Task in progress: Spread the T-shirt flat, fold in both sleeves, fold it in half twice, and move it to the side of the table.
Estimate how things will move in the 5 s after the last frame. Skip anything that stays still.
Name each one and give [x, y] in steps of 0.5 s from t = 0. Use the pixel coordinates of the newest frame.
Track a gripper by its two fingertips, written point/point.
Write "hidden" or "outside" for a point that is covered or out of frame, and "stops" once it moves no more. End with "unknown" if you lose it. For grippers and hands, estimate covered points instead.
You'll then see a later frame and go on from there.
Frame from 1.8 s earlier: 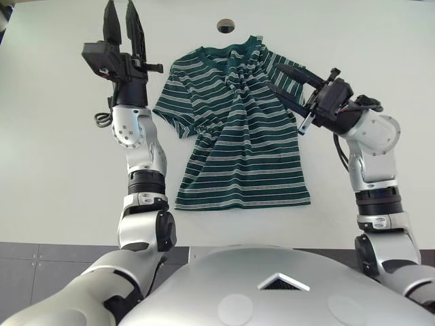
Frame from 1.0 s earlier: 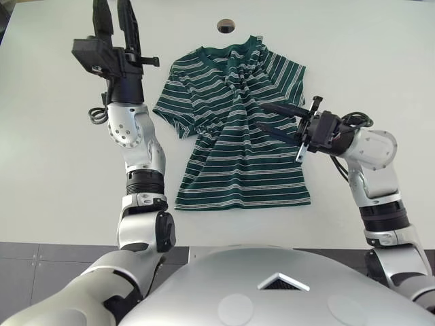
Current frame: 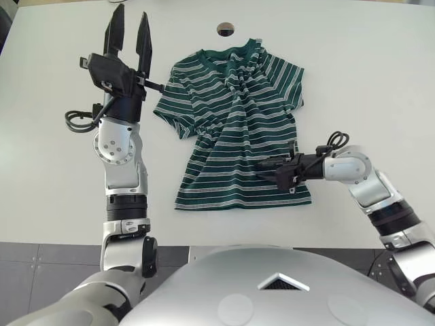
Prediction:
green striped T-shirt: [237, 128] [249, 159] [249, 159] [249, 159] [249, 159] [248, 159] stops
left gripper: [122, 3]/[145, 12] [126, 11]/[148, 20] [134, 113]/[147, 115] [158, 117]/[166, 121] [169, 120]/[174, 124] [164, 122]/[168, 125] [173, 117]/[176, 120] [192, 108]/[195, 112] [211, 100]/[213, 103] [218, 87]/[227, 90] [202, 64]/[216, 64]
right gripper: [257, 164]/[256, 175] [264, 185]/[268, 197] [296, 111]/[294, 128] [296, 110]/[293, 127] [295, 111]/[293, 128] [295, 112]/[291, 128] [305, 102]/[300, 116] [323, 85]/[316, 97] [341, 69]/[332, 78] [333, 90]/[319, 99] [324, 94]/[315, 100]

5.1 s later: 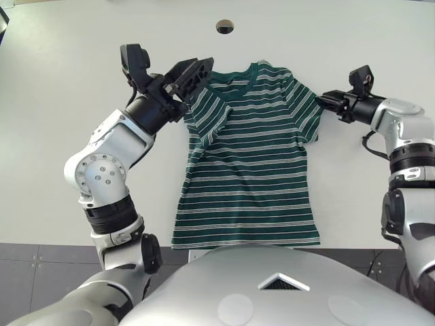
green striped T-shirt: [248, 156] [248, 156] [248, 156] [245, 157] [243, 159] [243, 159] [243, 158] [252, 132] [255, 126] stops
left gripper: [198, 58]/[213, 58] [193, 55]/[208, 53] [188, 45]/[202, 42] [180, 40]/[194, 36] [175, 41]/[189, 37] [175, 39]/[190, 33] [177, 33]/[192, 26] [183, 40]/[197, 34] [151, 40]/[176, 60] [156, 122]/[171, 125] [171, 178]/[177, 164]
right gripper: [322, 94]/[315, 99] [318, 94]/[314, 98] [311, 91]/[309, 94] [281, 90]/[278, 94] [255, 93]/[251, 98] [257, 87]/[245, 96] [255, 68]/[240, 103] [263, 44]/[250, 86] [309, 8]/[276, 51] [326, 119]/[307, 119] [326, 204]/[321, 172]

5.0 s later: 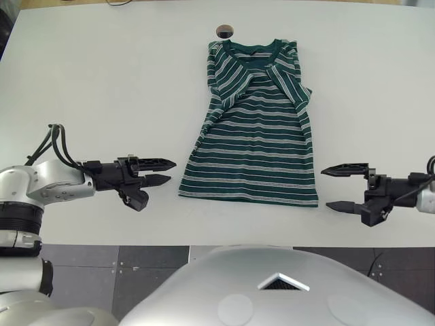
green striped T-shirt: [254, 128] [254, 128] [255, 128] [257, 131] [258, 131] [258, 122] [252, 113] [252, 115] [253, 121] [243, 136] [237, 145]
left gripper: [171, 178]/[177, 164] [188, 186]/[194, 177] [195, 188]/[198, 185] [204, 193]/[205, 190] [203, 135]/[203, 130] [200, 75]/[198, 71] [192, 76]/[194, 79] [165, 8]/[175, 18] [204, 78]/[209, 83] [218, 110]/[221, 114] [200, 135]/[200, 128]
right gripper: [326, 204]/[321, 172] [310, 199]/[307, 177] [304, 198]/[302, 192] [304, 205]/[305, 199] [316, 154]/[316, 155] [317, 80]/[314, 84] [307, 72]/[303, 76] [330, 7]/[318, 20] [293, 103]/[292, 113] [253, 160]/[256, 171] [282, 156]/[284, 173]

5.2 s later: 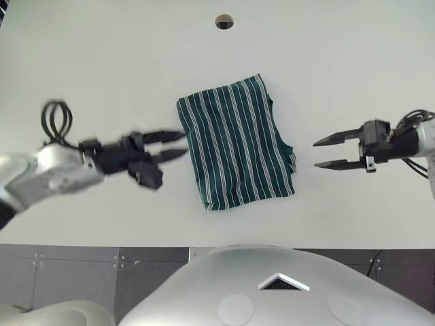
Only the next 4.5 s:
green striped T-shirt: [237, 145] [236, 145] [236, 146] [236, 146] [238, 152] [242, 169] [238, 161] [236, 146] [241, 127] [302, 96]
left gripper: [188, 150]/[186, 134] [199, 173]/[198, 154] [209, 190]/[209, 170] [212, 187]/[214, 174] [213, 187]/[216, 183] [211, 184]/[213, 184] [194, 153]/[195, 161] [168, 126]/[174, 134] [134, 78]/[143, 80] [115, 14]/[129, 14]
right gripper: [313, 145]/[314, 165] [297, 157]/[294, 155] [282, 168]/[275, 148] [277, 167]/[267, 156] [277, 168]/[273, 164] [287, 176]/[284, 175] [279, 137]/[279, 148] [263, 111]/[261, 124] [246, 112]/[247, 129] outside

